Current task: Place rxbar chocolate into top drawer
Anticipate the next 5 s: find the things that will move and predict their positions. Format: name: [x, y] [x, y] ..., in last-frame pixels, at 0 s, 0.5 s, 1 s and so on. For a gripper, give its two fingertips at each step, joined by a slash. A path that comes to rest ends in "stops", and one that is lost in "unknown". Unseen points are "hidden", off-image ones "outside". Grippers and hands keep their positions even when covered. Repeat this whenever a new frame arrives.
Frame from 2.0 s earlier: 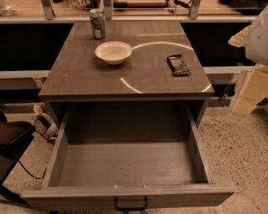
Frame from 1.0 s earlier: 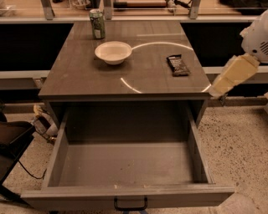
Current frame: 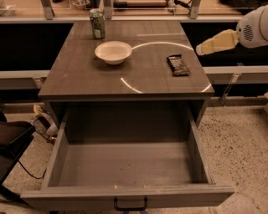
black rxbar chocolate bar: [178, 65] [178, 65] [178, 65] [178, 65] [178, 65] [178, 65] [178, 65] [178, 65] [178, 65] [177, 66] [172, 67]
robot gripper: [198, 51]/[203, 46] [188, 54]/[193, 49] [171, 60]/[177, 54] [163, 67]/[169, 61] [158, 70]/[165, 63] [155, 70]/[162, 63] [157, 72]/[164, 64] [160, 73]/[167, 65] [161, 72]/[168, 65] [163, 71]/[170, 64] [165, 69]/[172, 64]

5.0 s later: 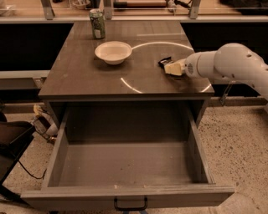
black rxbar chocolate bar: [172, 67] [172, 67] [173, 64] [175, 64] [179, 72] [180, 99] [179, 120] [172, 125] [164, 130] [149, 140] [135, 150]
robot gripper: [165, 69]/[172, 64] [165, 69]/[172, 64] [167, 67]/[174, 61] [171, 67]/[179, 60] [175, 76]/[185, 66] [176, 105]/[185, 90] [176, 126]/[183, 110] [168, 131]/[175, 116] [160, 135]/[167, 121] [145, 146]/[151, 132] [133, 155]/[137, 143]

